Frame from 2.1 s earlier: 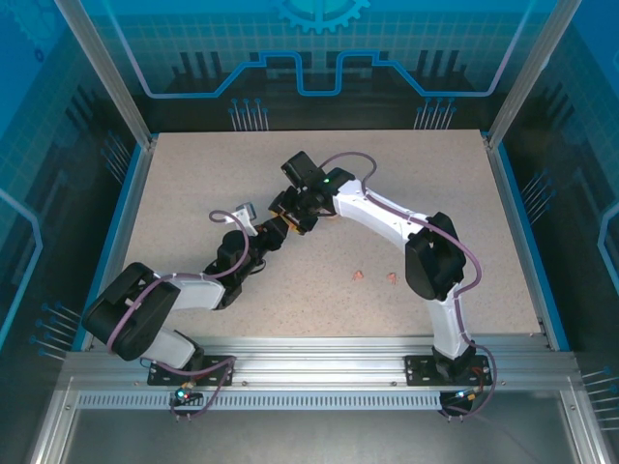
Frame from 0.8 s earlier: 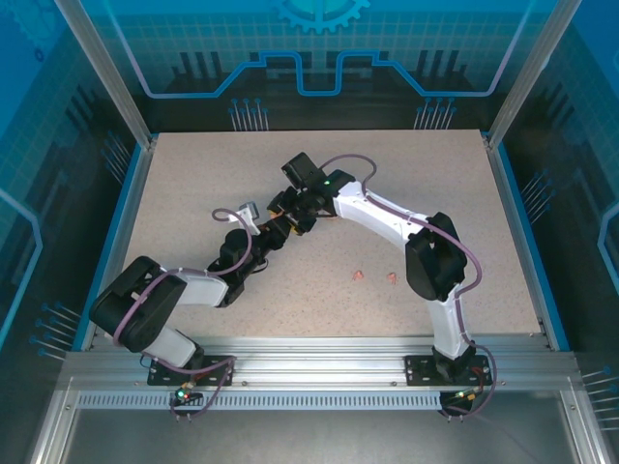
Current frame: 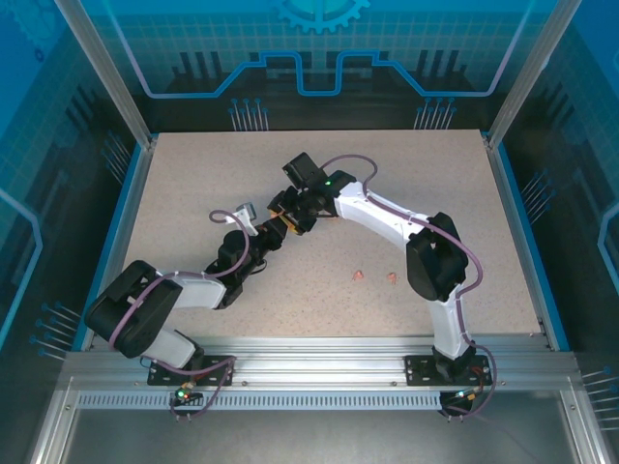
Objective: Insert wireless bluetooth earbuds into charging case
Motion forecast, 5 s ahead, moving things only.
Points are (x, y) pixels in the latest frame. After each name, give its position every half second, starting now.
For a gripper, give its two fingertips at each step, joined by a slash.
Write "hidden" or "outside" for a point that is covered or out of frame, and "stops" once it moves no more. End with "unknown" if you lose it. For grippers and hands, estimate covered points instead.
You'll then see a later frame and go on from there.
pink charging case: (287, 219) (284, 223) (283, 214) (292, 218) (293, 217) (293, 217) (293, 213) (292, 212) (292, 211) (294, 205) (305, 197)
robot's left gripper: (279, 217)/(283, 215) (281, 222)/(285, 221) (281, 210)/(284, 210) (291, 214)/(294, 214) (292, 213)/(294, 214) (290, 214)/(293, 214) (291, 210)/(293, 210) (291, 209)/(293, 210) (289, 209)/(292, 209) (283, 211)/(296, 211) (278, 183)/(297, 189)
robot's right gripper: (274, 208)/(288, 222) (288, 179)/(305, 200) (330, 198)/(348, 209) (309, 209)/(325, 212) (298, 210)/(313, 212) (319, 210)/(333, 216) (307, 209)/(316, 212) (300, 212)/(307, 215) (298, 210)/(299, 211) (302, 206)/(302, 206) (323, 187)/(323, 187)

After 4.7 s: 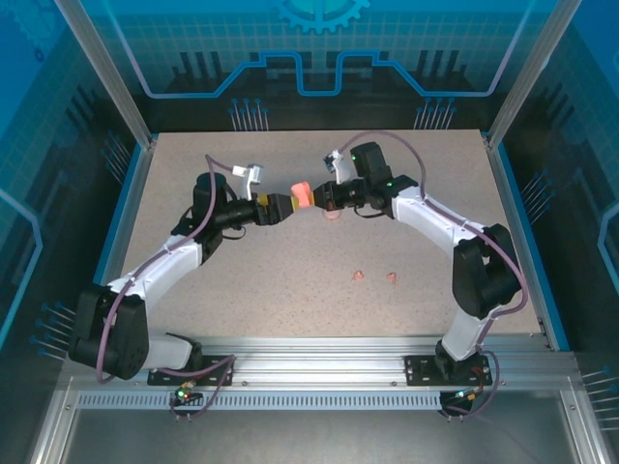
pink charging case: (302, 195) (307, 198) (309, 200) (307, 204) (305, 207) (304, 209) (303, 208) (303, 206) (295, 202) (283, 197) (270, 180)
robot's left gripper: (280, 197)/(298, 199) (283, 184)/(301, 191) (289, 205)/(301, 209) (295, 212)/(304, 215) (296, 215)/(303, 217) (298, 213)/(303, 215) (299, 211)/(304, 213) (300, 212)/(304, 214) (300, 215)/(303, 216) (281, 208)/(286, 211) (269, 182)/(276, 185)
robot's right gripper: (312, 196)/(312, 196) (324, 187)/(324, 187) (317, 200)/(317, 200) (312, 204)/(312, 204) (311, 203)/(311, 203) (311, 203)/(311, 203) (310, 202)/(310, 202) (309, 200)/(309, 200) (310, 197)/(320, 190) (351, 199)/(368, 201) (361, 240)/(380, 249)

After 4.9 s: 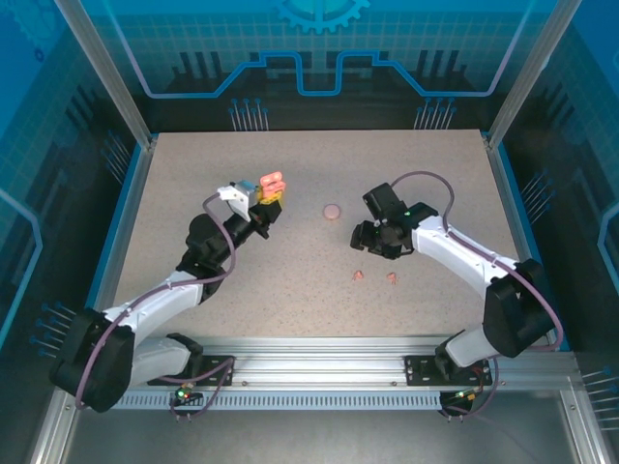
pink charging case: (273, 185) (258, 160) (251, 151) (251, 151) (252, 151) (253, 151) (255, 152) (259, 154) (264, 157) (269, 160) (276, 160)
robot's left gripper: (273, 186)/(279, 189) (253, 155)/(261, 158) (252, 151)/(260, 154) (252, 151)/(260, 154) (252, 151)/(260, 154) (254, 152)/(261, 155) (256, 152)/(263, 156) (260, 155)/(268, 159) (264, 157)/(272, 161) (269, 159)/(277, 164) (277, 157)/(284, 162)
robot's right gripper: (359, 239)/(378, 247) (361, 250)/(378, 262) (355, 265)/(370, 277) (354, 266)/(366, 277) (355, 268)/(363, 276) (355, 268)/(364, 276) (357, 269)/(364, 276) (359, 261)/(364, 265) (350, 201)/(357, 203) (314, 135)/(320, 135) (285, 137)/(290, 135)

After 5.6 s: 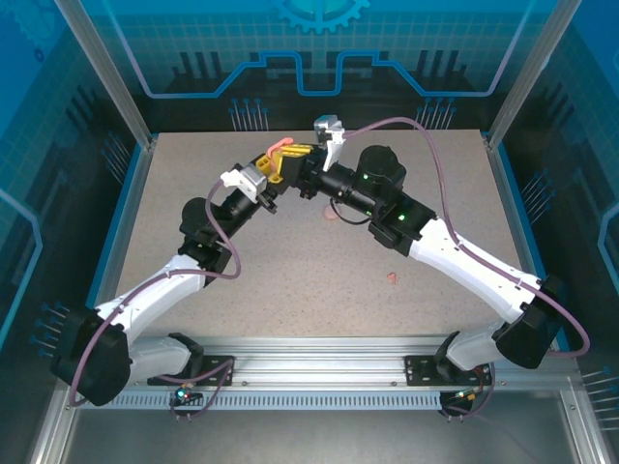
pink charging case: (280, 154) (280, 154) (280, 153) (282, 154) (282, 154) (282, 154) (284, 161) (285, 169) (289, 193) stops
pink earbud: (276, 155) (276, 156) (276, 156) (277, 156) hidden hidden hidden (295, 169) (295, 199) stops
robot's left gripper: (282, 152)/(289, 158) (282, 152)/(289, 158) (282, 152)/(289, 157) (283, 152)/(290, 158) (285, 154)/(292, 160) (284, 153)/(291, 159) (284, 153)/(291, 159) (286, 168)/(293, 173) (291, 193)/(297, 197) stops
robot's right gripper: (279, 148)/(283, 146) (280, 150)/(285, 148) (280, 149)/(284, 147) (280, 151)/(285, 149) (280, 155)/(289, 150) (279, 145)/(293, 140) (280, 138)/(299, 133) (305, 159)/(322, 155) (302, 199)/(314, 195) (293, 208)/(305, 204) (291, 201)/(304, 197)

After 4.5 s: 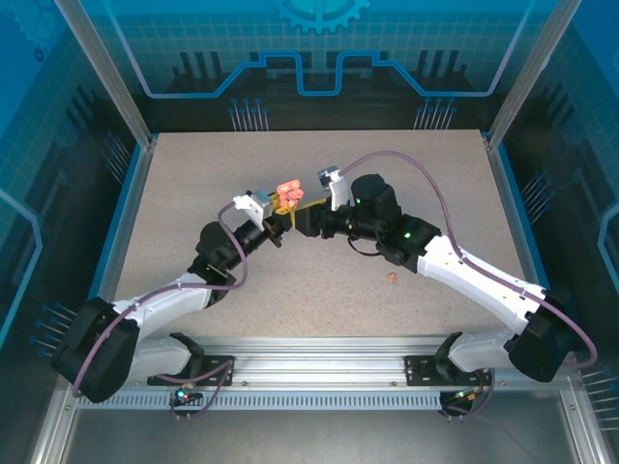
pink charging case: (289, 193) (291, 194) (291, 194) (286, 192) (276, 188) (267, 188) (263, 191) (262, 194) (260, 194) (253, 192) (249, 189)
pink earbud: (292, 204) (292, 199) (293, 198) (305, 202) (323, 219) hidden (312, 268) (302, 269) (291, 271) hidden hidden
robot's left gripper: (290, 193)/(296, 198) (292, 194)/(297, 199) (292, 194)/(297, 199) (288, 193)/(294, 197) (274, 189)/(281, 192) (265, 190)/(272, 192) (261, 193)/(268, 196) (261, 195)/(268, 198) (260, 196)/(267, 198) (252, 193)/(259, 195) (248, 192)/(255, 193)
robot's right gripper: (293, 208)/(305, 204) (291, 200)/(304, 197) (295, 198)/(302, 197) (310, 197)/(317, 195) (322, 233)/(328, 232) (311, 260)/(316, 261) (308, 270)/(313, 273) (315, 261)/(324, 268) (314, 254)/(328, 257) (295, 277)/(313, 272) (292, 269)/(310, 264)

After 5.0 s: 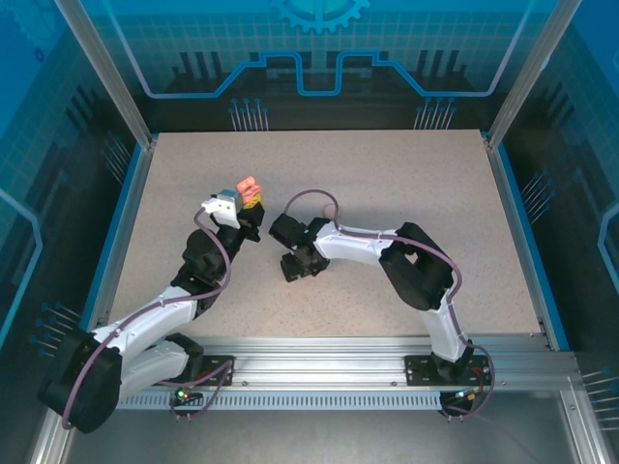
robot's right gripper: (292, 269)/(310, 264) (297, 263)/(314, 259) (288, 245)/(306, 242) (292, 253)/(309, 249) (293, 256)/(310, 252) (298, 263)/(315, 258) (294, 253)/(313, 251) (297, 258)/(315, 258) (301, 264)/(316, 266) stops

